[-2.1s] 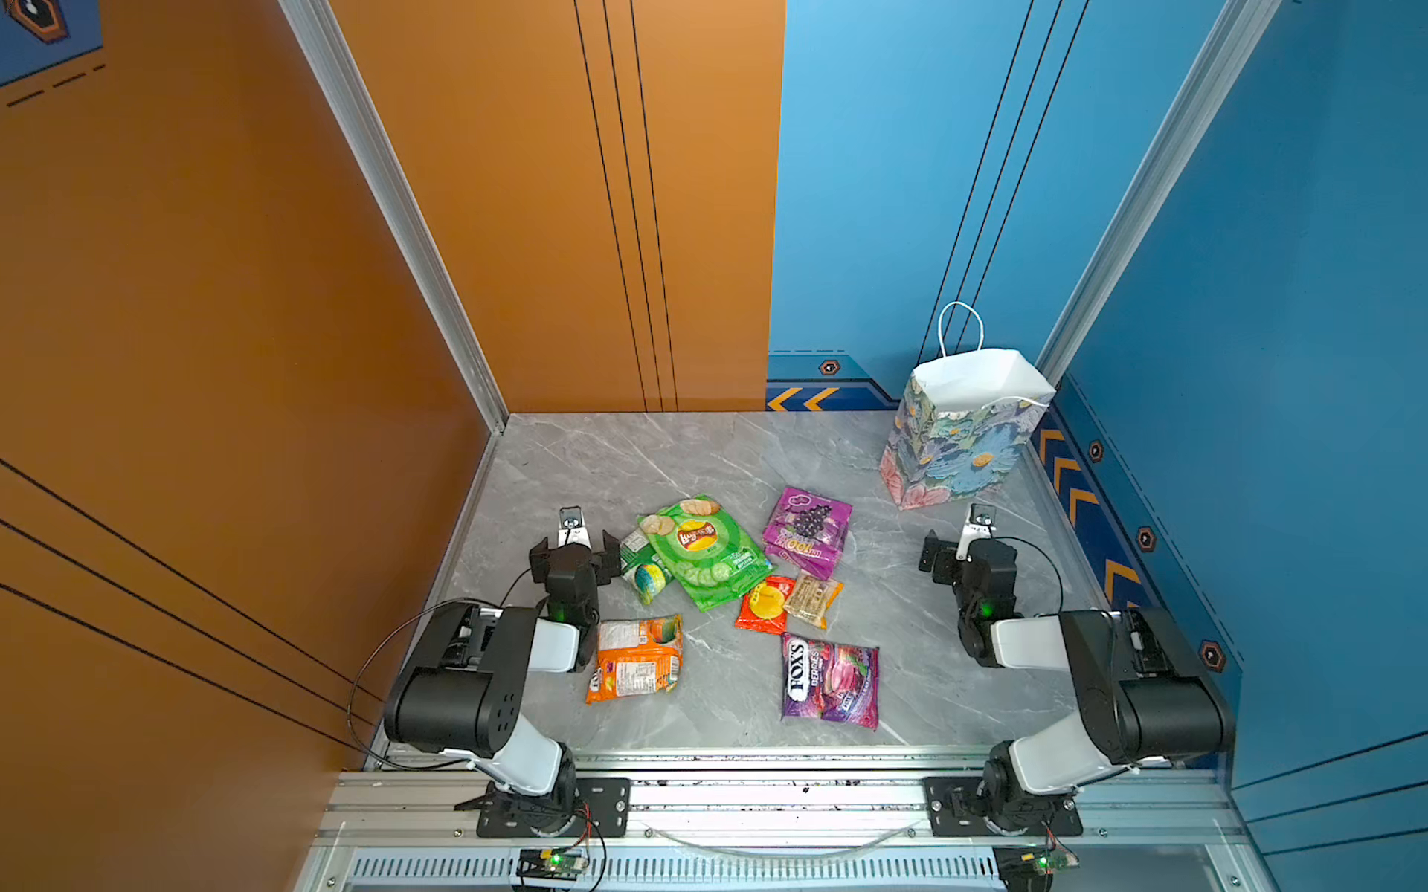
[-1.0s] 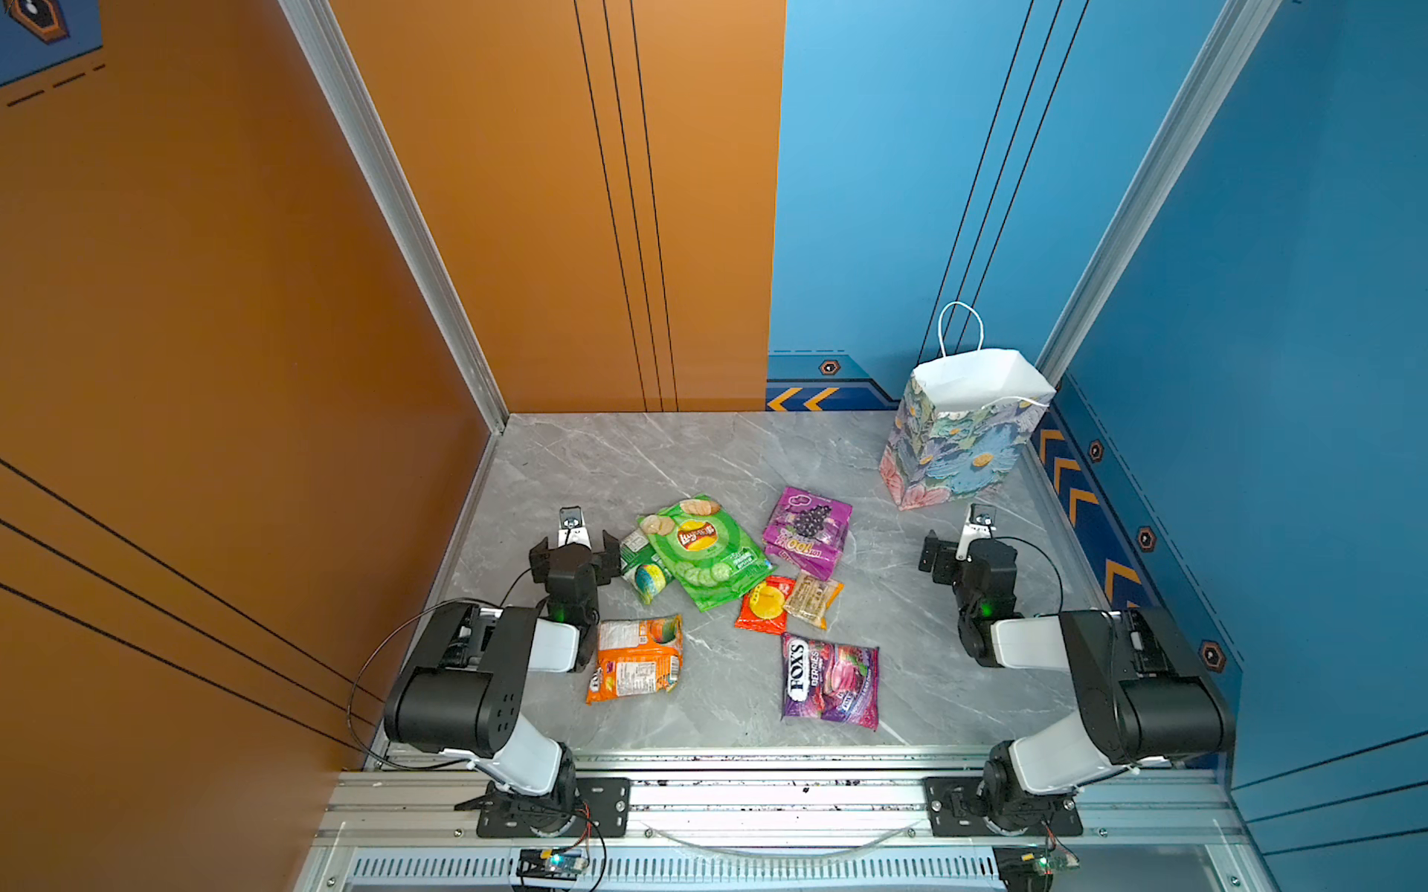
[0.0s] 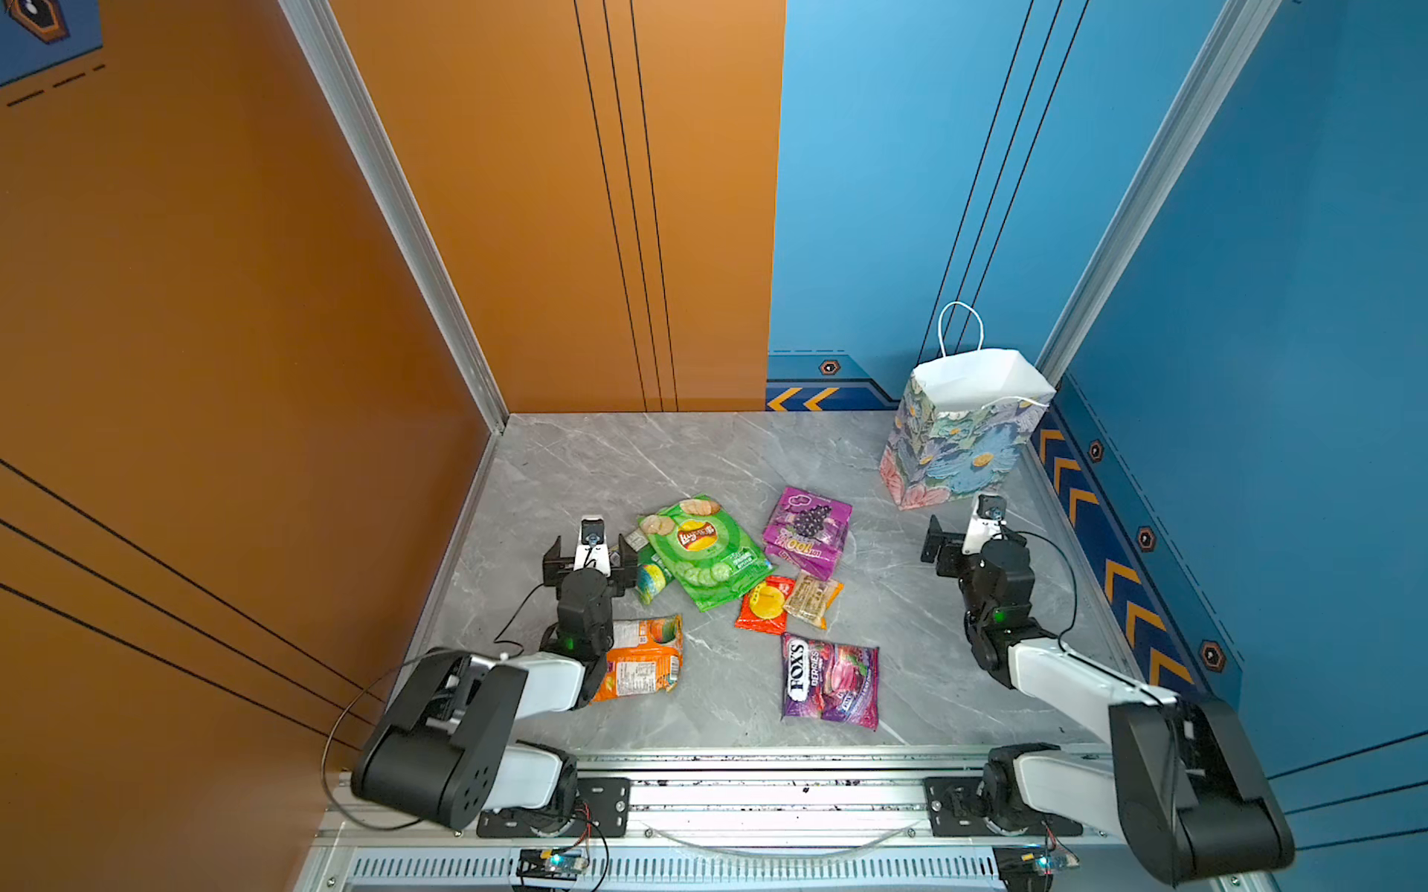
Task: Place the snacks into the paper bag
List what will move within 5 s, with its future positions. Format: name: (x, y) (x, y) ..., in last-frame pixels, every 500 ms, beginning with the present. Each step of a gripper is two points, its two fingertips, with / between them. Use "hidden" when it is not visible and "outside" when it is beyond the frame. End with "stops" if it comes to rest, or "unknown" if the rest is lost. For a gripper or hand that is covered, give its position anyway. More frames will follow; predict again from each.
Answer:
floral paper bag: (962, 428) (962, 428) (962, 428) (962, 428) (962, 429) (962, 432) (956, 452) (940, 497) (928, 536) (917, 544) (917, 546)
robot's left gripper: (563, 539)/(620, 538) (558, 501)/(621, 485) (562, 556)/(620, 535) (599, 568)/(659, 567) (592, 566)/(652, 562) (601, 570)/(661, 568) (603, 569)/(662, 568) (601, 568)/(660, 565) (616, 567)/(674, 566) (612, 505)/(659, 491) (628, 513)/(666, 504)
robot's right gripper: (934, 519)/(993, 525) (994, 470)/(1052, 500) (1006, 437)/(1053, 478) (981, 389)/(1025, 433) (972, 398)/(1003, 433) (994, 415)/(1006, 429) (1001, 436)/(1002, 437) (991, 474)/(992, 475) (972, 531)/(973, 532) stops

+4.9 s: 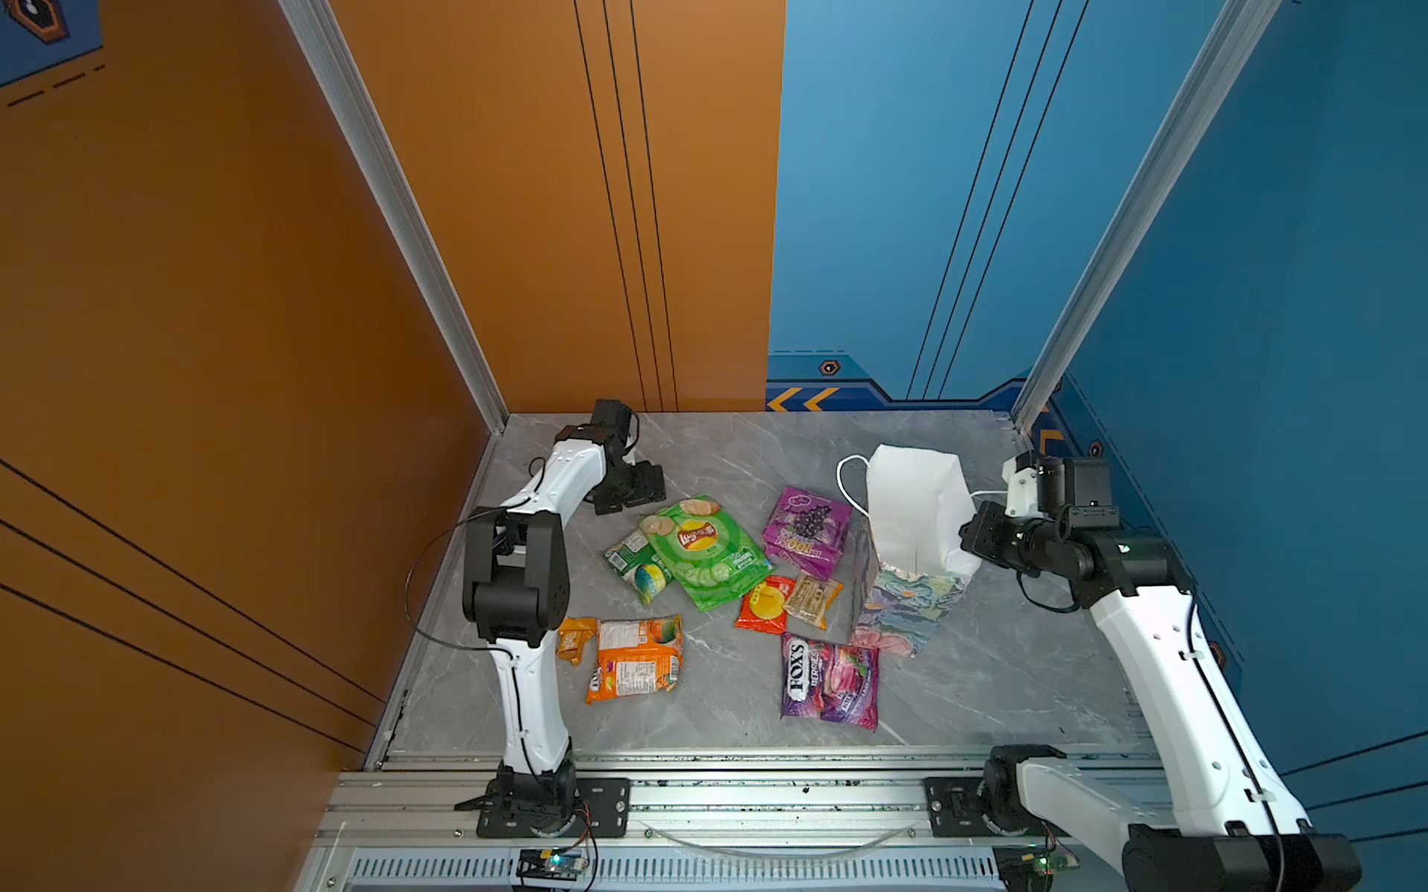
large green chip bag: (705, 551) (707, 553) (712, 556) (704, 553) (666, 538) (697, 460) (786, 381) (839, 396) (870, 435) (879, 472) (872, 504)
robot's left gripper: (624, 507)/(664, 497) (650, 528)/(672, 522) (663, 529)/(673, 526) (664, 520)/(665, 520) (659, 499)/(660, 499) (694, 438)/(695, 437) (783, 357)/(785, 357) (867, 374)/(869, 374) (886, 405)/(887, 405) (888, 425)/(889, 425) (882, 449)/(883, 448)
robot's right gripper: (962, 531)/(963, 532) (960, 535)/(962, 536) (956, 537)/(957, 537) (958, 537)/(960, 537) (963, 531)/(964, 532) (953, 519)/(955, 520) (943, 519)/(944, 520) stops

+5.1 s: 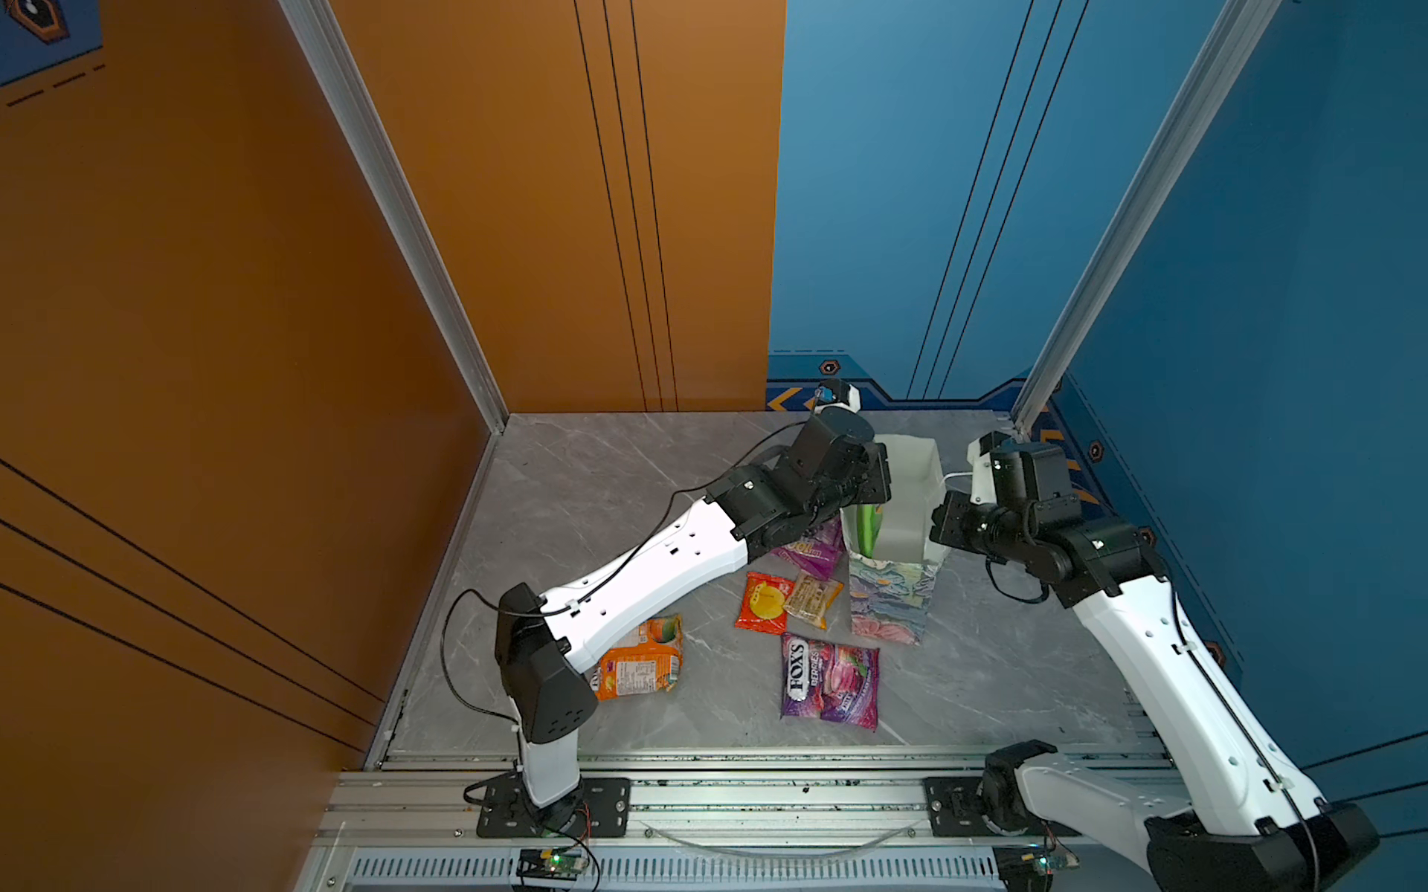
floral paper bag: (895, 535) (895, 536) (895, 540) (898, 538) (903, 536) (910, 535) (917, 535) stops
large green chip bag: (870, 511) (865, 527) (870, 546) hidden (881, 537) (886, 537) (893, 538) stops
orange and white snack bag: (636, 658) (636, 658) (636, 658) (636, 658) (636, 658) (636, 658) (636, 658) (638, 657) (670, 651) (681, 649) (685, 647)
robot's left gripper: (880, 461)/(882, 460) (861, 472)/(862, 472) (865, 499)/(866, 499) (854, 499)/(876, 503) (820, 470)/(861, 481) (681, 504)/(721, 503) (605, 621)/(647, 611) (581, 679)/(614, 650) (637, 667)/(668, 647) (626, 668)/(657, 644) (653, 660)/(665, 653)

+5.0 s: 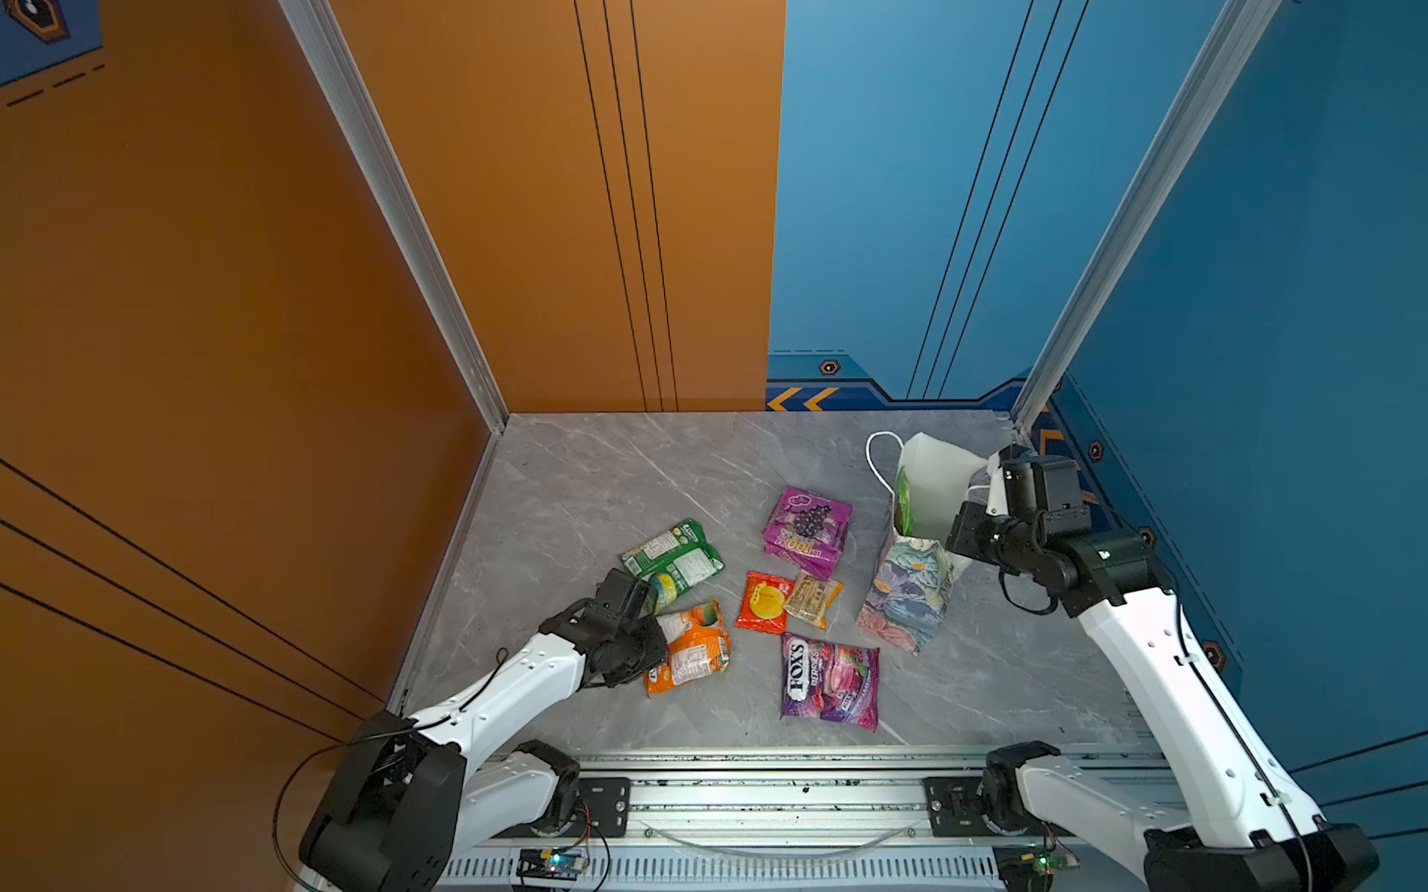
floral paper bag: (924, 540) (924, 540) (924, 540) (924, 540) (924, 540) (924, 540) (921, 540) (915, 537) (904, 534) (894, 535) (885, 538)
large green chip bag: (904, 540) (904, 540) (904, 540) (904, 540) (904, 540) (904, 540) (901, 540) (892, 537) (883, 537) (875, 544) (867, 554)
orange and white snack bag: (685, 647) (685, 647) (687, 649) (687, 649) (685, 647) (669, 629) (663, 615) (678, 573) (710, 499) (780, 474) (850, 470)
robot's left gripper: (653, 660)/(665, 653) (657, 656)/(658, 656) (627, 673)/(657, 661) (640, 691)/(673, 680) (663, 673)/(666, 672) (660, 645)/(661, 645) (666, 622)/(667, 622) (682, 585)/(683, 585) (710, 529)/(710, 529) (786, 481)/(787, 482) (849, 484)/(850, 485)
robot's right gripper: (957, 526)/(958, 527) (957, 526)/(958, 527) (956, 526)/(958, 527) (955, 527)/(956, 527) (955, 527)/(956, 527) (955, 527)/(957, 527) (956, 525)/(957, 526) (957, 522)/(958, 522) (948, 513)/(950, 513) (926, 507)/(928, 507) (919, 507)/(921, 507)

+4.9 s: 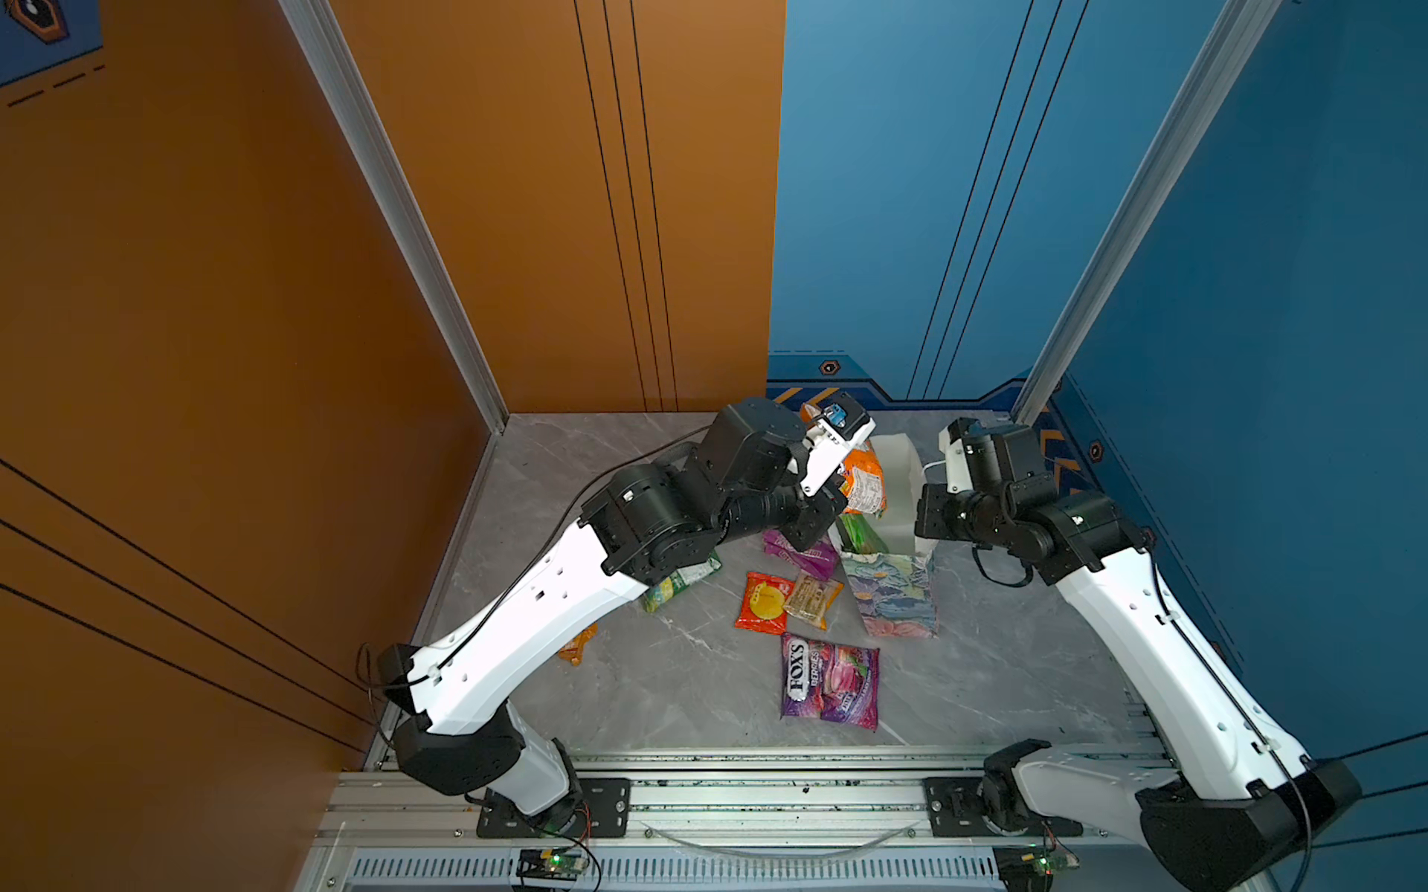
floral paper bag: (886, 537) (881, 542) (879, 546) (878, 548) (874, 552) (868, 561) (882, 555) (901, 549) (915, 549) stops
large green chip bag: (868, 551) (866, 566) (864, 569) (861, 564) (857, 567) (852, 581) (859, 573) (874, 558) (888, 551) stops
orange and white snack bag: (843, 464) (877, 493) (881, 511) (880, 526) (877, 544) (872, 566) (880, 566) (892, 558) (903, 555) stops
robot's left gripper: (841, 482)/(842, 483) (873, 497)/(874, 497) (874, 505)/(874, 506) (875, 506)/(876, 507) (871, 507)/(871, 508) (865, 503)/(875, 511) (845, 476)/(871, 495) (716, 444)/(751, 436) (706, 512)/(748, 490) (764, 560)/(798, 531) (780, 565)/(803, 538)
robot's right gripper: (920, 507)/(922, 507) (915, 506)/(916, 506) (913, 510)/(915, 510) (915, 510)/(917, 510) (911, 512)/(913, 512) (912, 513)/(914, 513) (922, 515)/(924, 515) (955, 519)/(957, 519) stops

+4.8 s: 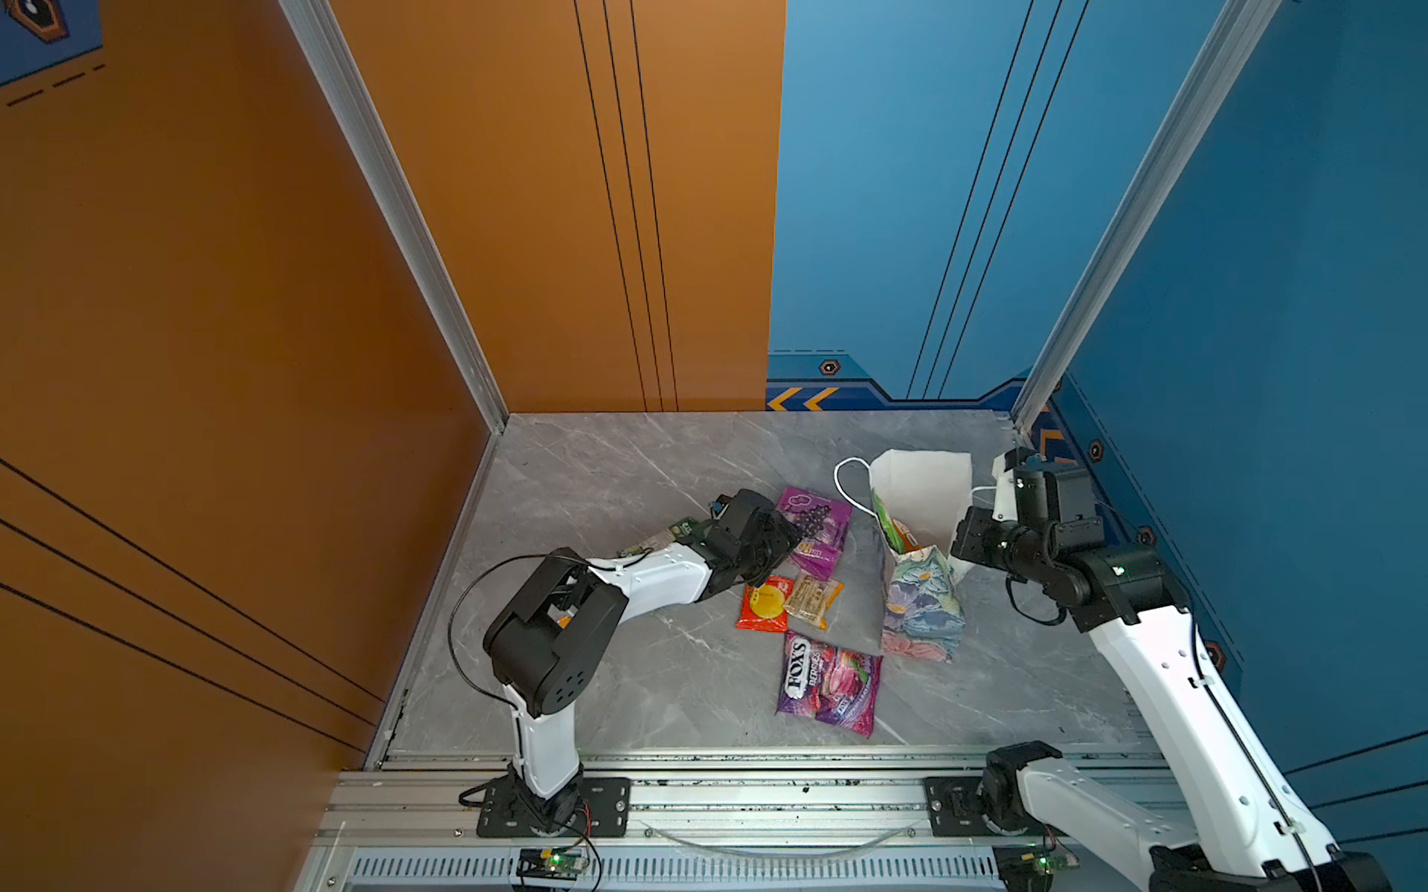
floral paper bag: (921, 551) (921, 551) (921, 551) (921, 551) (921, 551) (909, 549) (897, 547) (888, 547) stops
large green chip bag: (897, 551) (897, 551) (897, 551) (897, 551) (897, 551) (887, 551) (876, 551) (869, 551) (862, 552) stops
orange and white snack bag: (910, 555) (910, 555) (910, 555) (910, 555) (910, 555) (904, 554) (897, 553) (891, 553) (884, 553) stops
purple grape candy bag: (808, 531) (808, 531) (814, 526) (801, 526) (774, 522) (748, 501) (722, 481) (728, 455) (762, 436) (817, 463) (848, 488)
robot's left gripper: (777, 560)/(802, 532) (788, 561)/(806, 537) (798, 542)/(803, 536) (782, 538)/(783, 537) (760, 528)/(761, 527) (732, 515)/(733, 515) (716, 494)/(717, 494) (713, 437)/(714, 438) (751, 424)/(752, 424) (810, 458)/(811, 458) (845, 482)/(847, 482)
robot's right gripper: (960, 528)/(962, 528) (959, 528)/(961, 529) (960, 528)/(961, 529) (959, 528)/(961, 529) (959, 528)/(961, 529) (950, 528)/(951, 528) (936, 521)/(937, 521) (921, 516)/(922, 516) (910, 514)/(911, 514) stops

